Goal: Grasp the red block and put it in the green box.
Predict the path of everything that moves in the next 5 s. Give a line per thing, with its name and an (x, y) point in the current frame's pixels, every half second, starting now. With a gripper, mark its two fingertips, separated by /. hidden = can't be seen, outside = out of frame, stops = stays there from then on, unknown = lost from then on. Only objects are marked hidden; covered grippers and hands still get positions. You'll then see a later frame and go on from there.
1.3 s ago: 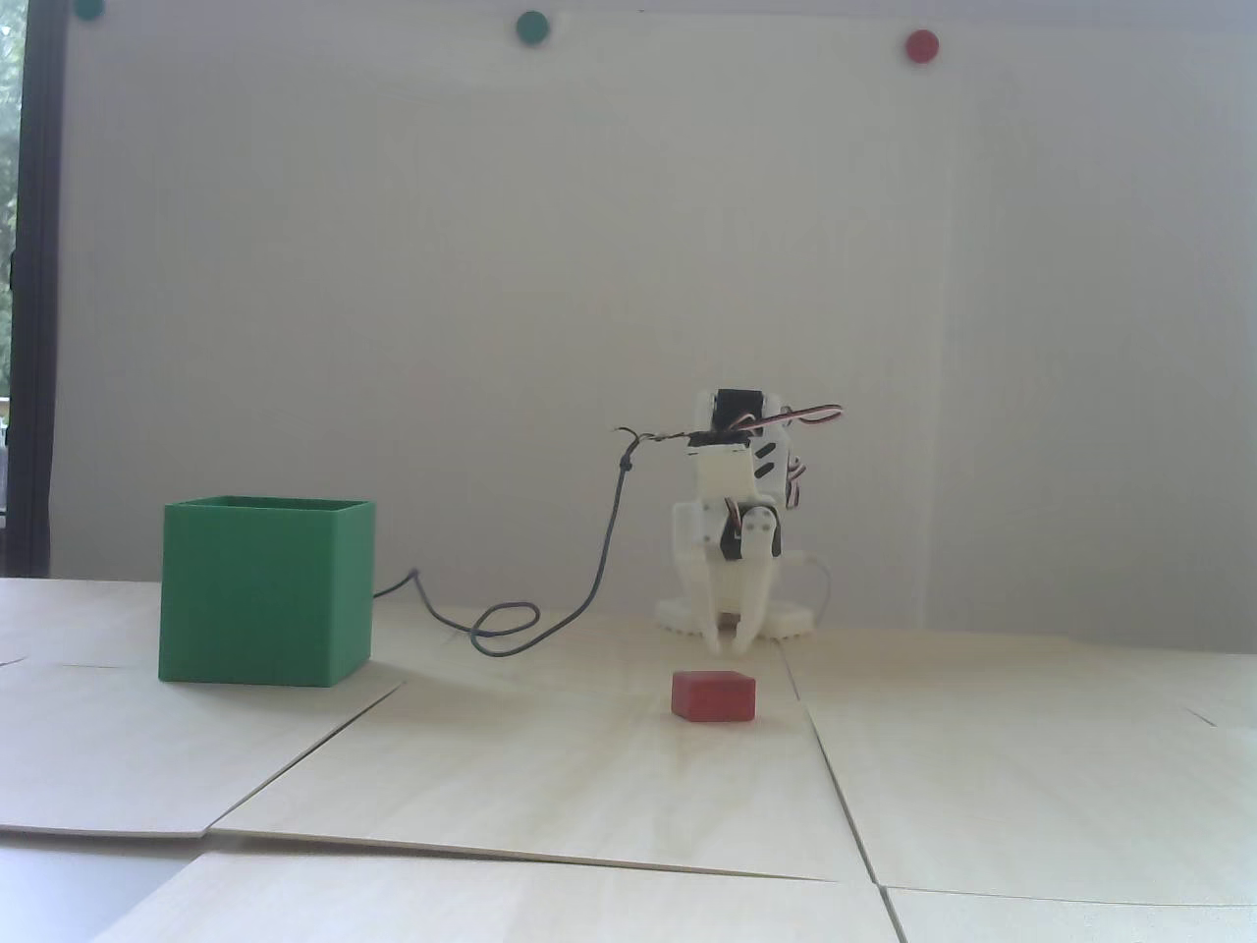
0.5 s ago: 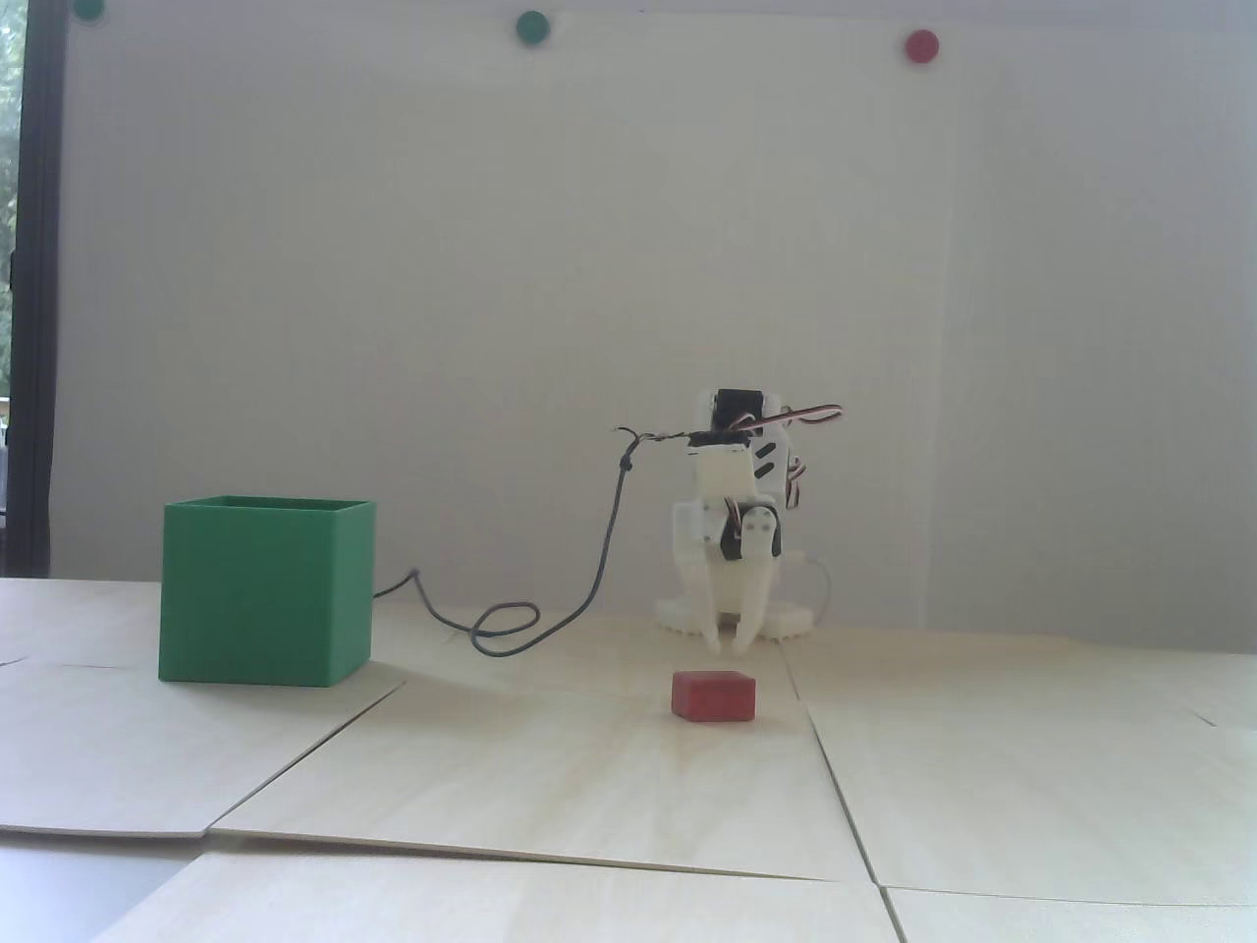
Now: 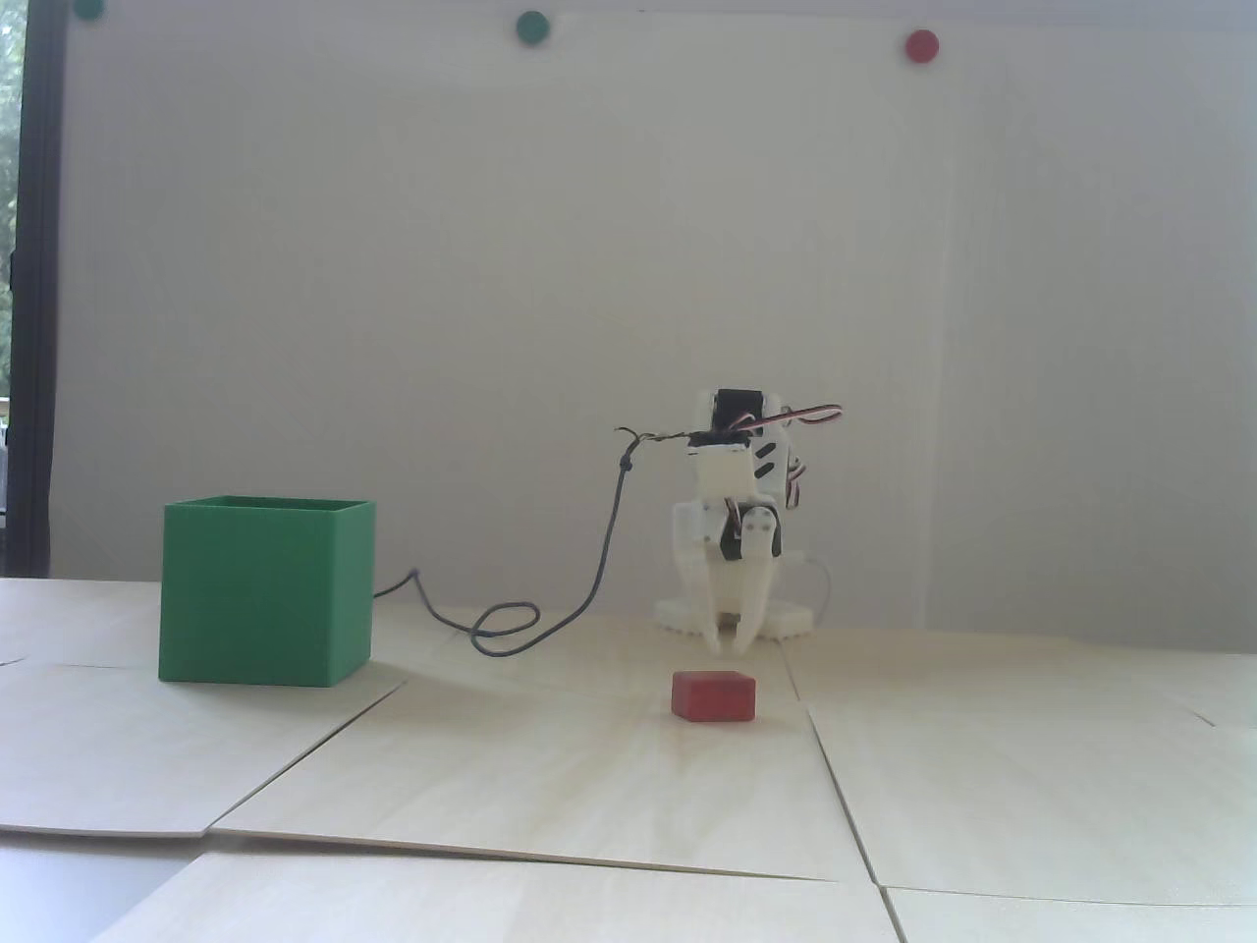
gripper: (707, 648)/(707, 648) (707, 648)/(707, 648) (707, 648)/(707, 648) (720, 603)/(751, 602) (743, 587)/(779, 587) (796, 611)/(836, 612) (765, 617)/(804, 620) (769, 614)/(809, 617) (771, 633)/(812, 635) (725, 658)/(766, 661) (672, 653)/(713, 657)

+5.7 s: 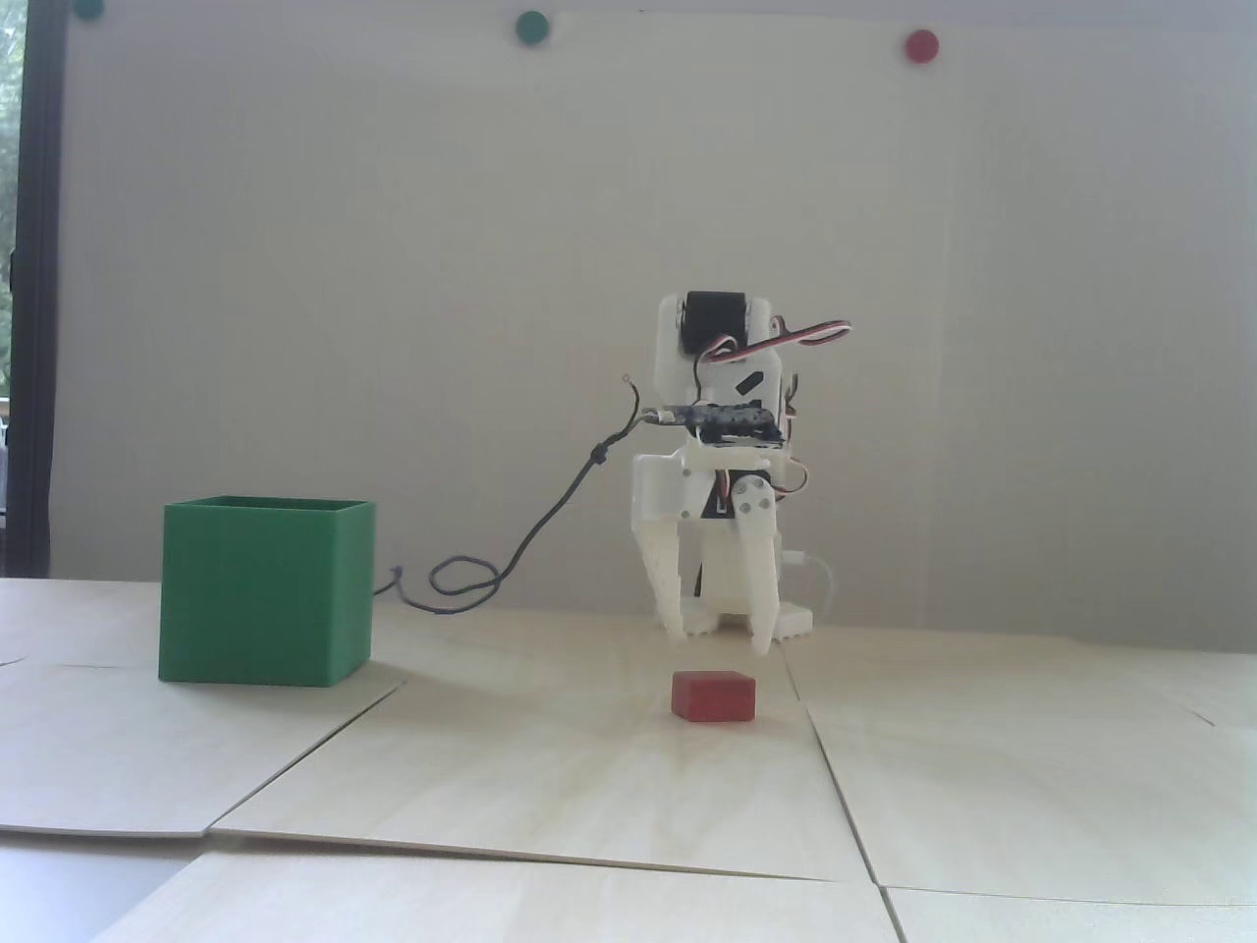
gripper: (690, 655)/(731, 658) (695, 643)/(736, 646) (683, 664)/(725, 667) (683, 664)/(724, 667) (683, 658)/(725, 661) (655, 648)/(696, 653) (647, 648)/(688, 652) (660, 649)/(701, 653) (697, 652)/(738, 656) (697, 652)/(759, 658) (697, 662)/(758, 668)

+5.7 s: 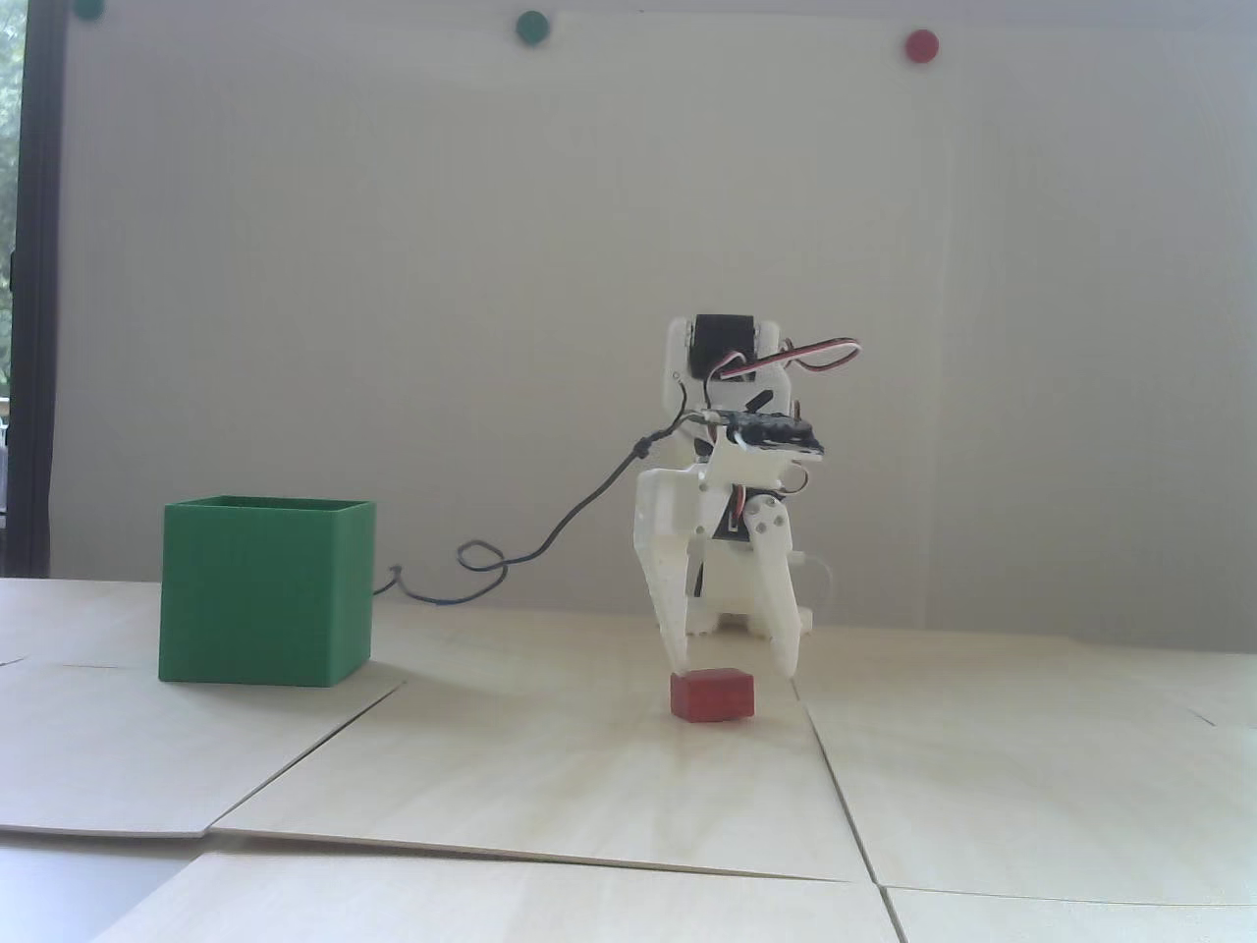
red block: (711, 695) (710, 671) (710, 646) (663, 580) (427, 372) (370, 315) (338, 343) (315, 392) (305, 442) (283, 442) hidden
gripper: (698, 682)/(760, 688) (696, 696)/(758, 702) (694, 733)/(731, 736) (632, 571)/(670, 576) (355, 385)/(377, 390) (329, 272)/(348, 280) (280, 360)/(297, 366) (296, 350)/(316, 353) (241, 425)/(258, 429) (232, 423)/(263, 429) (256, 429)/(274, 431)

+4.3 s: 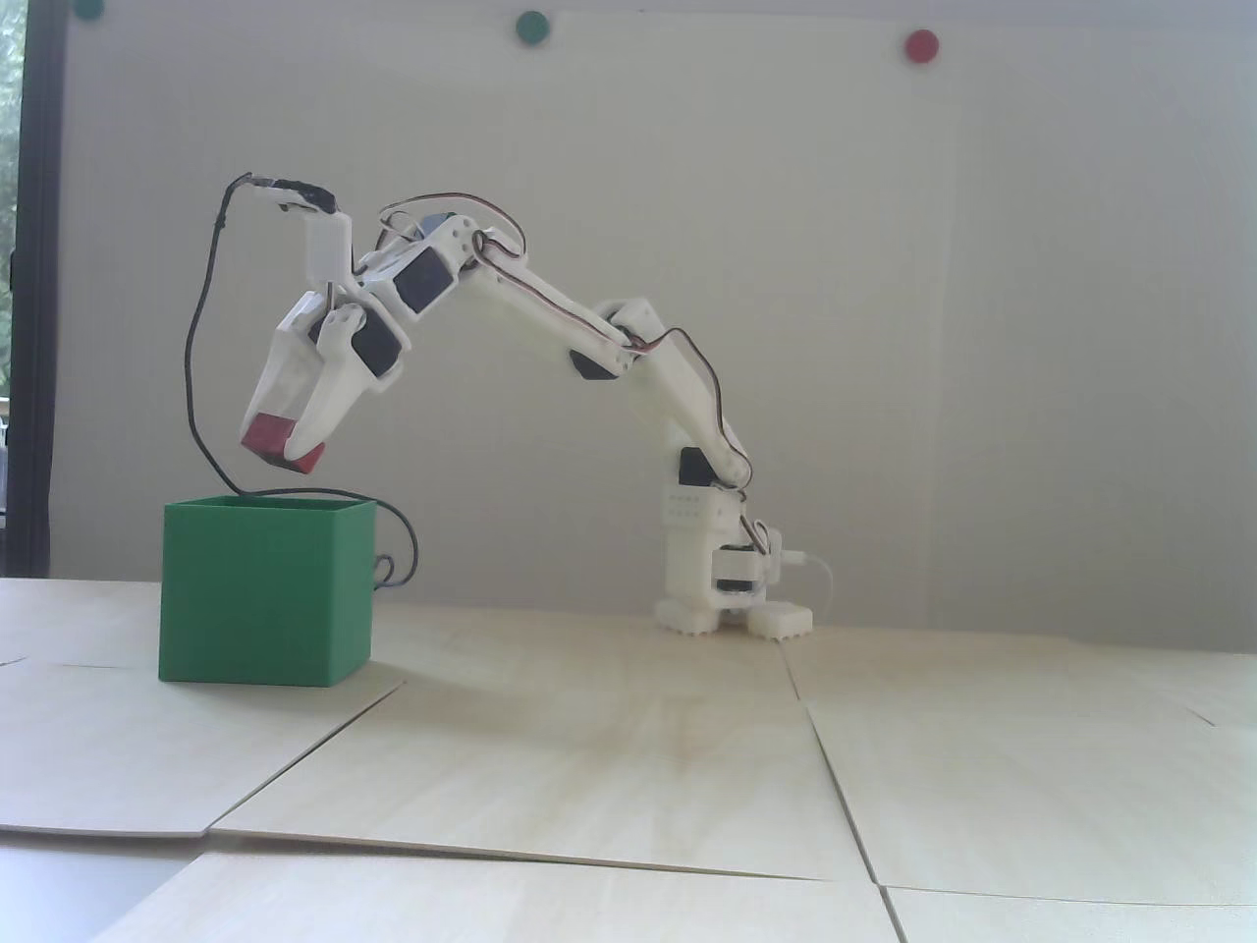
gripper: (234, 423)/(251, 426) (232, 423)/(269, 430) (450, 346)/(451, 346) (705, 482)/(705, 482) (695, 625)/(696, 625) (697, 636)/(697, 636) stops

